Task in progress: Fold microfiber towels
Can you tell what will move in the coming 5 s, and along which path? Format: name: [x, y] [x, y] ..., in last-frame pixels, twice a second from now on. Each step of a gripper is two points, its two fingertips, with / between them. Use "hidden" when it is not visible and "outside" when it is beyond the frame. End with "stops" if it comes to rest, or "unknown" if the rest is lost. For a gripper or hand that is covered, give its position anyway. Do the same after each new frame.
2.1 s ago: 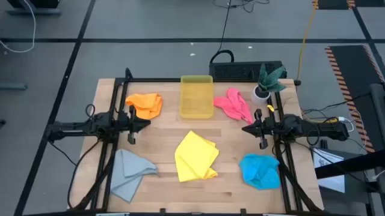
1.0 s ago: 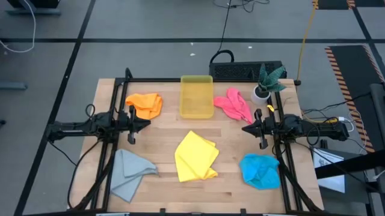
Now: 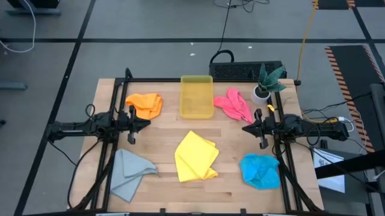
robot's left gripper: [151, 122]/[151, 123] [151, 122]/[151, 123] [151, 122]/[151, 123] [151, 122]/[151, 123] [151, 122]/[151, 123] [151, 122]/[151, 123] [151, 122]/[151, 123] [147, 114]/[148, 115] [151, 137]/[151, 138] [187, 151]/[187, 157] [206, 147]/[208, 158]
robot's right gripper: [241, 130]/[241, 130] [238, 136]/[238, 136] [230, 146]/[229, 142] [219, 156]/[217, 149] [217, 152]/[216, 149] [213, 150]/[213, 150] [203, 155]/[203, 155] [202, 149]/[202, 149] [201, 148]/[201, 148] [201, 148]/[201, 148] [204, 142]/[204, 142]

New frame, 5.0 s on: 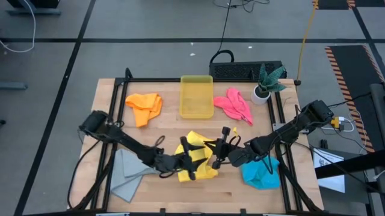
yellow microfiber towel: [195, 158] [195, 158] [195, 158] [195, 158] [195, 157] [195, 159] [194, 162] [193, 164] [194, 165] [198, 172] [205, 187]
robot's left gripper: [206, 146]/[209, 156] [205, 138]/[208, 143] [207, 140]/[208, 142] [206, 145]/[206, 145] [199, 143]/[199, 143] [189, 175]/[189, 175] [178, 185]/[178, 186] [178, 185]/[178, 185] [174, 172]/[174, 172] [168, 178]/[168, 178] [162, 171]/[162, 171]
robot's right gripper: [204, 142]/[204, 142] [206, 142]/[206, 142] [206, 143]/[206, 142] [206, 147]/[207, 145] [212, 158]/[213, 150] [215, 152]/[217, 146] [211, 149]/[213, 142] [212, 148]/[213, 143] [216, 142]/[216, 142] [238, 170]/[238, 170] [240, 166]/[240, 166]

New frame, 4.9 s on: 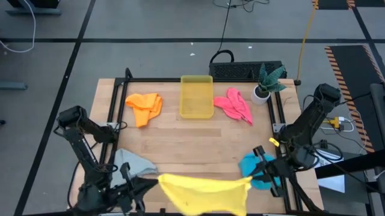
yellow microfiber towel: [206, 194] [198, 162] [197, 162] [194, 190] [196, 160] [196, 158] stops
robot's left gripper: [160, 180]/[160, 180] [166, 148]/[166, 148] [169, 166]/[169, 166] [164, 168]/[164, 169] [168, 144]/[169, 144] [171, 138]/[171, 138] [171, 132]/[171, 132] [168, 126]/[171, 130] [179, 145]/[180, 149] [179, 138]/[179, 138] [182, 140]/[182, 141]
robot's right gripper: [246, 177]/[246, 177] [229, 141]/[229, 141] [233, 172]/[233, 172] [232, 169]/[232, 169] [230, 141]/[230, 141] [232, 134]/[233, 132] [231, 138]/[233, 134] [223, 152]/[223, 150] [223, 142]/[223, 142] [229, 147]/[229, 147] [226, 162]/[226, 162]

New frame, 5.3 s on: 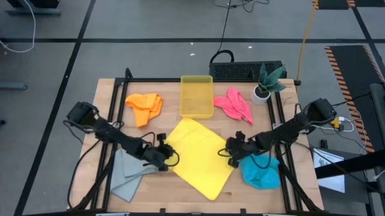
robot's left gripper: [175, 151]/[175, 151] [173, 129]/[173, 129] [183, 146]/[183, 146] [176, 135]/[176, 135] [174, 141]/[174, 142] [174, 166]/[174, 167] [172, 177]/[172, 178] [180, 142]/[181, 144] [174, 122]/[178, 126] [172, 122]/[176, 125] [173, 125]/[176, 127]
robot's right gripper: [226, 151]/[226, 151] [230, 175]/[230, 175] [222, 161]/[222, 161] [223, 153]/[223, 153] [220, 166]/[220, 166] [218, 162]/[218, 162] [222, 171]/[222, 171] [218, 150]/[218, 149] [223, 135]/[226, 131] [226, 129]/[228, 127] [223, 133]/[225, 131]

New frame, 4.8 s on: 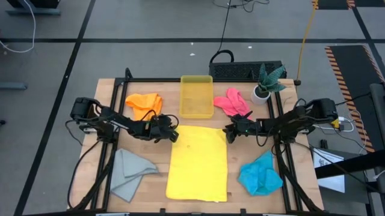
yellow microfiber towel: [198, 163] [198, 164] [197, 166] [197, 168] [198, 170] stops
robot's left gripper: [172, 124]/[176, 126] [175, 126]/[177, 129] [181, 126]/[183, 130] [185, 138]/[186, 143] [182, 132]/[184, 136] [186, 150]/[186, 154] [186, 151]/[186, 157] [192, 143]/[192, 148] [173, 146]/[173, 151] [175, 151]/[175, 156] [172, 149]/[172, 151]
robot's right gripper: [222, 132]/[225, 129] [223, 137]/[223, 136] [218, 146]/[218, 146] [222, 160]/[222, 160] stops

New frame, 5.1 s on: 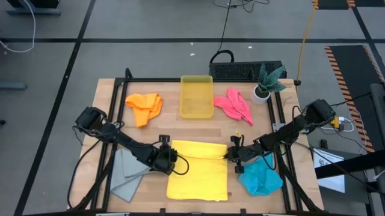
yellow microfiber towel: [198, 171] [197, 164] [196, 148] [196, 139] [196, 140] [197, 140] [197, 141] [196, 143] [196, 144] [197, 146] [198, 148]
robot's left gripper: [173, 150]/[173, 150] [171, 125]/[172, 126] [168, 107]/[168, 107] [167, 135]/[167, 135] [167, 147]/[167, 147] [171, 137]/[171, 137] [170, 149]/[170, 149] [170, 152]/[170, 153] [172, 159]/[171, 165] [176, 156]/[176, 159] [171, 164]/[171, 164]
robot's right gripper: [223, 158]/[223, 158] [224, 131]/[224, 130] [228, 111]/[228, 111] [225, 140]/[225, 140] [223, 149]/[223, 149] [226, 133]/[226, 133] [224, 154]/[224, 154] [224, 157]/[224, 156] [227, 167]/[225, 162] [220, 154]/[220, 154] [224, 164]/[224, 164]

